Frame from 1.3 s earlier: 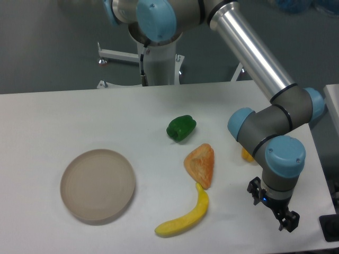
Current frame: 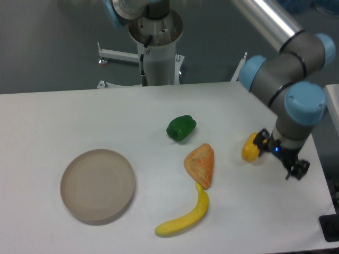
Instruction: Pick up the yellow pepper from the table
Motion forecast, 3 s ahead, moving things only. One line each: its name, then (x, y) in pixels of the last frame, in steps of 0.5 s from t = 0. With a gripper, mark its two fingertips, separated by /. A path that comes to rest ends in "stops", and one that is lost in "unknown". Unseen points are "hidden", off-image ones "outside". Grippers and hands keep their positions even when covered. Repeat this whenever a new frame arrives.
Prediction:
yellow pepper: (254, 147) (254, 147) (254, 147) (254, 147) (254, 147) (255, 149) (261, 151)
gripper: (288, 178)/(262, 157) (278, 153)/(254, 134) (271, 152)/(249, 134) (270, 152)/(248, 135) (266, 151)/(245, 134) (265, 148)/(254, 140) (270, 149)/(260, 142)

